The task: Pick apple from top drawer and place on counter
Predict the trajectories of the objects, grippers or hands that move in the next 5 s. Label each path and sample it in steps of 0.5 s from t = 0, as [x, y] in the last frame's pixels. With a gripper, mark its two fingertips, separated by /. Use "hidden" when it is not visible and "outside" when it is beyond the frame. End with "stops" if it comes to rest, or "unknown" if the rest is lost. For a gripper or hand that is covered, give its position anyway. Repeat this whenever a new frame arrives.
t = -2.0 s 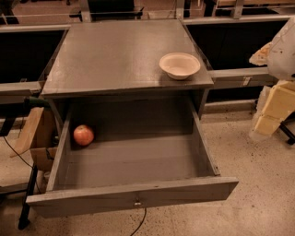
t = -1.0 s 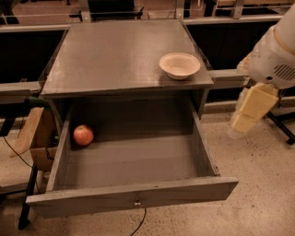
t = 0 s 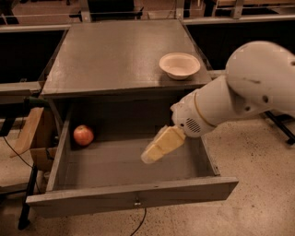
red apple: [83, 135] [83, 135] [83, 135] [83, 135] [83, 135] [83, 135] [83, 135] [83, 135] [83, 135] [86, 132] [93, 130]
robot gripper: [146, 159]/[172, 108] [123, 159]/[155, 110] [121, 153]/[154, 106] [105, 154]/[134, 110] [89, 155]/[116, 112] [75, 154]/[101, 114] [66, 151]/[93, 114] [69, 148]/[90, 118] [72, 144]/[87, 123] [78, 139]/[87, 125] [84, 137]/[94, 123]

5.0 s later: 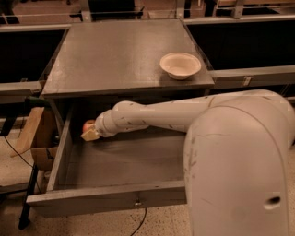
red apple: [93, 130] [107, 117] [115, 109] [117, 100] [119, 97] [118, 91] [110, 79] [101, 76] [94, 76] [89, 76] [89, 75]
robot gripper: [84, 137]/[94, 123] [98, 125]/[108, 111] [106, 119]/[116, 102] [109, 112]/[117, 94] [112, 109]/[119, 91] [111, 105]/[118, 85] [102, 92]/[110, 73] [92, 86]/[101, 70] [84, 84]/[93, 69] [77, 83]/[88, 67] [73, 82]/[89, 63]

